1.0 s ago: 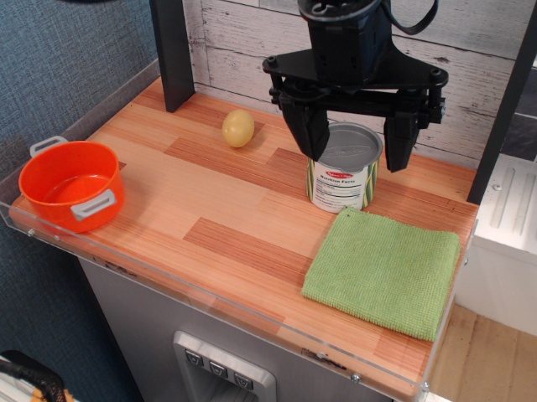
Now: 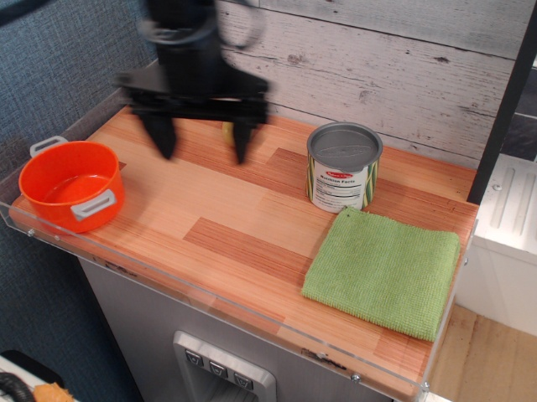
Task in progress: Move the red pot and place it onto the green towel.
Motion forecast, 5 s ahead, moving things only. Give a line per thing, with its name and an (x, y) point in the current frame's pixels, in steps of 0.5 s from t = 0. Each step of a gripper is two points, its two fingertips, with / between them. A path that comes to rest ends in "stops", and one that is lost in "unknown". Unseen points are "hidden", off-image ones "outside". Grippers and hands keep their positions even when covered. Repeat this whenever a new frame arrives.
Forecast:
red pot with gray handles: (72, 185) (72, 185) (72, 185) (72, 185) (71, 185) (69, 175) (99, 165) (193, 187) (303, 216) (357, 237) (371, 243)
black robot gripper: (167, 158)/(241, 162) (99, 167)/(161, 160) (74, 173)/(134, 165) (77, 186)/(134, 176) (100, 184)/(129, 179) (103, 168)/(126, 172) (139, 156)/(161, 162) (238, 174)/(260, 172) (346, 201)/(364, 193) (392, 220)/(405, 210) (400, 229)/(412, 219)

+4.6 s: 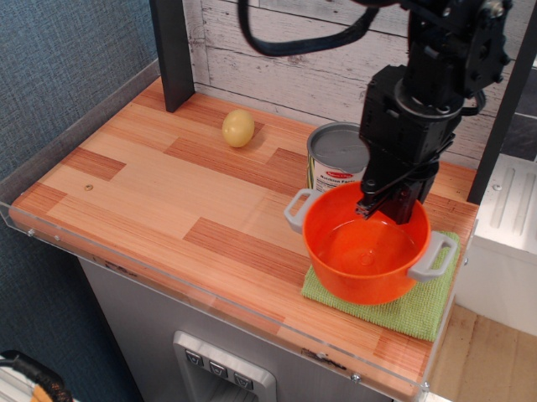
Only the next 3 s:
black robot gripper: (401, 224)/(413, 214) (400, 231)/(412, 220) (399, 238)/(411, 226) (377, 218)/(411, 190) (347, 182)/(409, 149) (259, 141)/(326, 128) (206, 116)/(277, 115)

